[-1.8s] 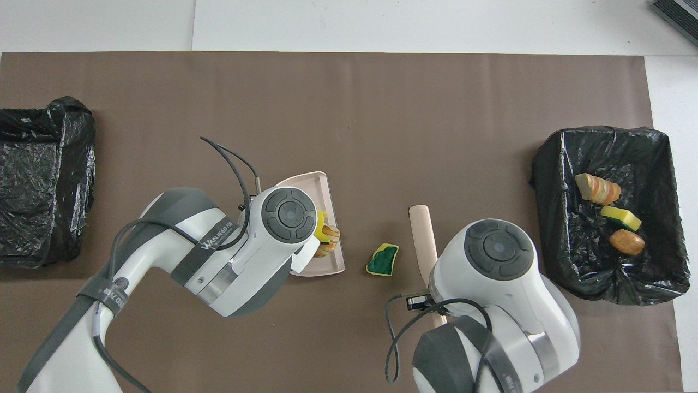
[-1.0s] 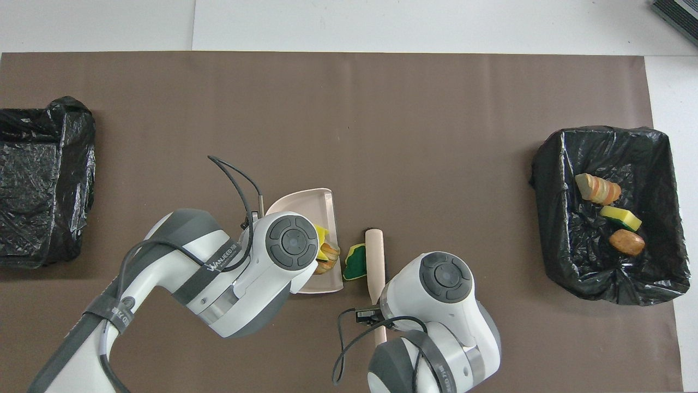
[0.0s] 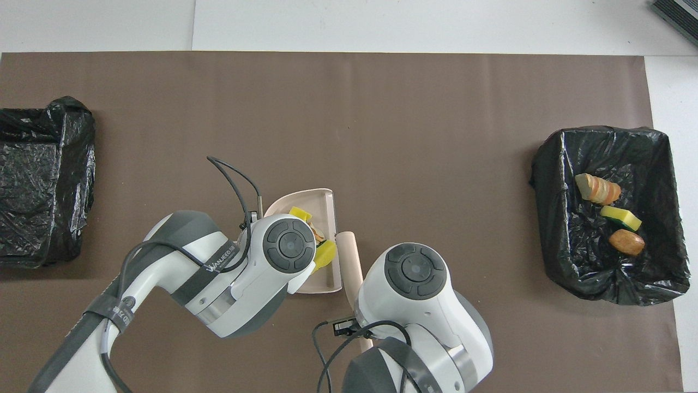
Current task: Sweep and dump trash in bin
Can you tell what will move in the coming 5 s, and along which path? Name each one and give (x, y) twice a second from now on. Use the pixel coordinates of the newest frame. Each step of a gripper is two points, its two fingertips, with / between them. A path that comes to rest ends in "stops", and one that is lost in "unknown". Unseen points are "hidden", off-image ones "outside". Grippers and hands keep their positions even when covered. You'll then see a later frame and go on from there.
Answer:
beige dustpan: (293, 242) (292, 242) (285, 239) (236, 222) (155, 187) (68, 167) (8, 164) (5, 167) (4, 180) hidden hidden
beige hand brush: (357, 291) (379, 292) (383, 293) (349, 307) (337, 317) (340, 321) stops
yellow-green sponge: (323, 254) (319, 256) (313, 254) (267, 239) (196, 207) (103, 189) (5, 177) (2, 176) (1, 198) (11, 234) (16, 244)
yellow-green sponge: (299, 219) (297, 220) (290, 217) (238, 201) (157, 165) (85, 145) hidden hidden hidden (27, 159) (35, 161)
small bread piece: (313, 234) (311, 235) (304, 231) (260, 212) (188, 176) (98, 155) (1, 148) hidden hidden (5, 198) (13, 176)
croissant piece: hidden hidden hidden (230, 228) (150, 205) (81, 191) hidden hidden hidden (25, 215) (29, 220)
robot's left gripper: (247, 252)/(247, 239) (247, 255)/(246, 241) (231, 246)/(230, 232) (181, 235)/(179, 219) (78, 208)/(75, 189) outside outside outside outside outside outside
robot's right gripper: (366, 328)/(355, 330) (401, 329)/(388, 332) (387, 334)/(375, 334) (355, 347)/(343, 347) (344, 354)/(332, 354) (347, 363)/(336, 363) (348, 359)/(336, 359) (362, 340)/(322, 342) (401, 296)/(354, 295) (450, 272)/(399, 269) (482, 255)/(430, 253)

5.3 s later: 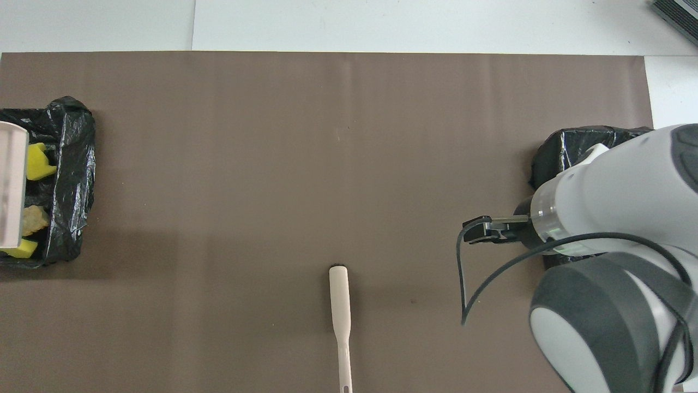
beige dustpan: (7, 186) (108, 173) (211, 170) (291, 165) (326, 159) (341, 162) stops
robot's left gripper: outside (19, 186)/(16, 169) (158, 201)/(148, 189) (264, 206)/(250, 199) (318, 201)/(305, 198) (346, 198)/(332, 197) (348, 196)/(331, 194) (327, 167)/(285, 169) (236, 179)/(181, 185) (125, 212)/(63, 209) (60, 213)/outside
robot's right gripper: (523, 239)/(470, 238) (617, 211)/(560, 211) (669, 220)/(611, 217) (690, 225)/(631, 218) (688, 211)/(629, 206) (690, 195)/(631, 191) (689, 194)/(630, 190) (680, 192)/(621, 191) stops

